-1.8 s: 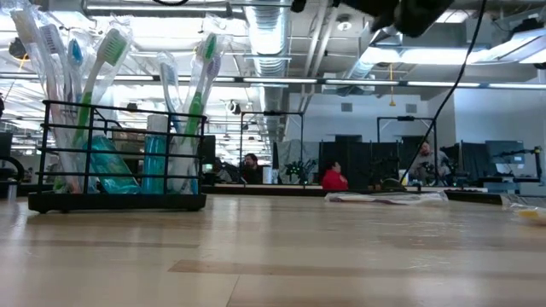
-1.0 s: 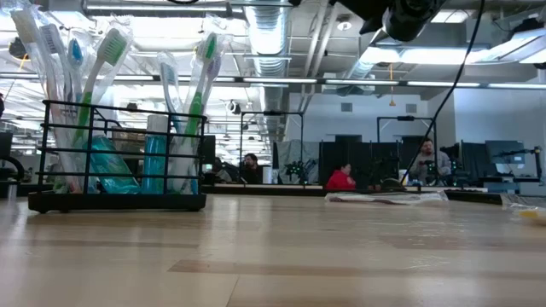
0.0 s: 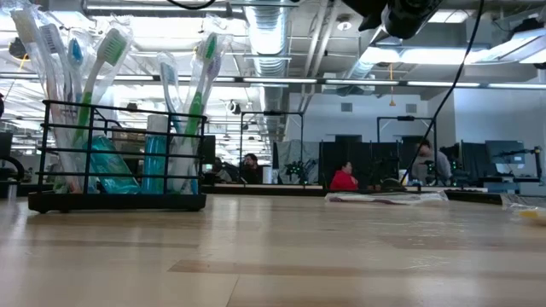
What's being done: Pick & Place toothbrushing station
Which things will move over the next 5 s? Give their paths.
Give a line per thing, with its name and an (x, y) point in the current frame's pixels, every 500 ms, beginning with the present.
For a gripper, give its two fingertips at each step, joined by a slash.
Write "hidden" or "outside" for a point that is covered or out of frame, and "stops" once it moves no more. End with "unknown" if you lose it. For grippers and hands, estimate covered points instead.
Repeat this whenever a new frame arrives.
wrapped blue toothbrush: hidden hidden (201, 3) (208, 4) (214, 5) (213, 5) (206, 21) (197, 52) (194, 77) (192, 101) (191, 110)
robot's right gripper: outside outside outside outside outside outside outside (187, 32)/(188, 33) (189, 40)/(189, 41) (180, 68)/(181, 69) (183, 73)/(184, 75)

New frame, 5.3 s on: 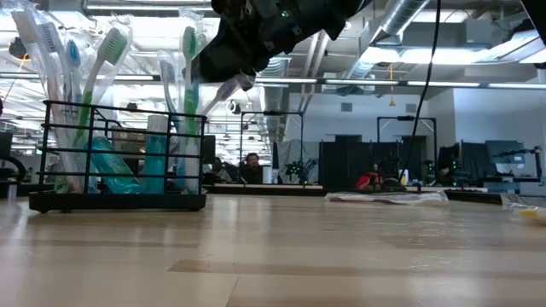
wrapped purple and white toothbrush: (386, 198) (386, 198) (386, 198) (386, 198) (386, 198) (386, 198) (386, 198) (386, 198) (386, 198) (386, 198) (381, 173)
robot's right gripper: (185, 75)/(186, 79) (186, 72)/(187, 81) (219, 39)/(218, 52) (318, 54)/(316, 67) (374, 94)/(371, 101) (398, 145)/(397, 148) (411, 177)/(410, 178) (413, 195)/(413, 194) (417, 206)/(418, 205) (415, 206)/(415, 205) (411, 206)/(411, 206)

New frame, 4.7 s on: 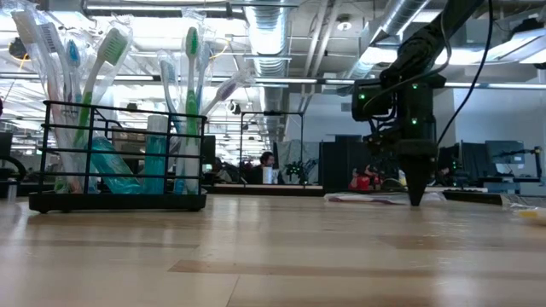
wrapped purple and white toothbrush: (385, 198) (378, 157) (371, 117) (358, 71) (328, 35) (294, 26) (277, 17) (275, 11) (274, 6) (273, 4) (272, 1)
robot's left gripper: outside outside outside outside outside (252, 9)/(252, 2) (246, 11)/outside (243, 11)/outside (236, 2)/outside (231, 2)/outside (233, 9)/(233, 7)
robot's right gripper: (412, 206)/(413, 205) (412, 205)/(412, 205) (411, 161)/(411, 161) (384, 75)/(384, 75) (365, 49)/(365, 49) (328, 44)/(328, 44) (316, 34)/(316, 34) (315, 29)/(315, 29) (311, 19)/(311, 19) (307, 9)/(307, 9) (305, 12)/(305, 7)

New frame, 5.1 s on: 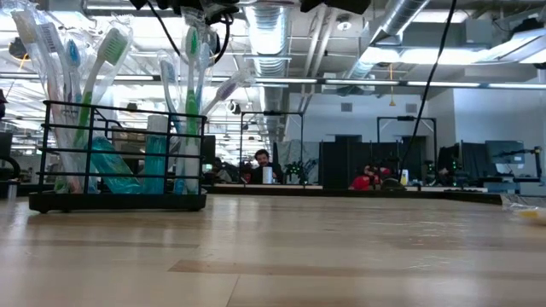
robot's left gripper: (234, 10)/(234, 8) (232, 9)/(231, 7) outside (189, 7)/(189, 5) outside outside outside outside outside outside outside
robot's right gripper: (304, 11)/(303, 5) outside (322, 10)/outside (262, 76)/(268, 71) outside outside outside outside outside outside outside

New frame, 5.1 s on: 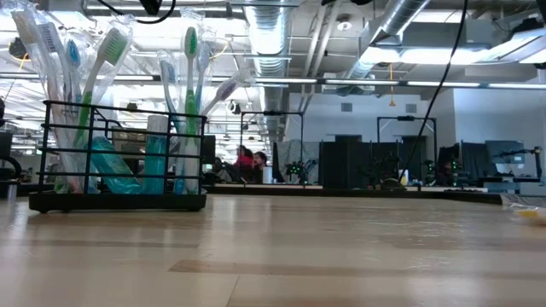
wrapped purple and white toothbrush: hidden hidden (169, 3) (177, 7) (185, 11) (188, 35) (186, 70) (181, 103) (183, 110) (182, 114) (179, 115)
robot's right gripper: outside outside outside outside outside (185, 24)/(185, 24) (181, 45)/(181, 45) (176, 68)/(176, 68) (180, 78)/(180, 81) (188, 74)/(188, 80) (217, 60)/(216, 72)

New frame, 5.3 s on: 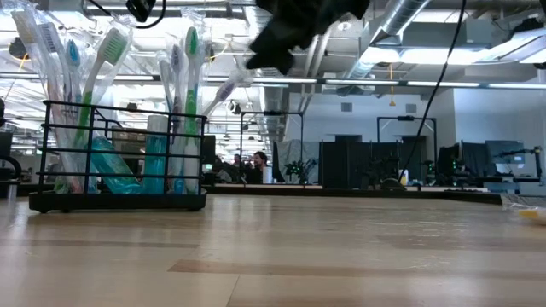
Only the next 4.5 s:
robot's right gripper: (249, 51)/(245, 67) (348, 76)/(344, 91) (404, 76)/(402, 90) (433, 73)/(439, 83) (498, 53)/(510, 62) (534, 115)/outside (544, 170)/outside outside outside outside

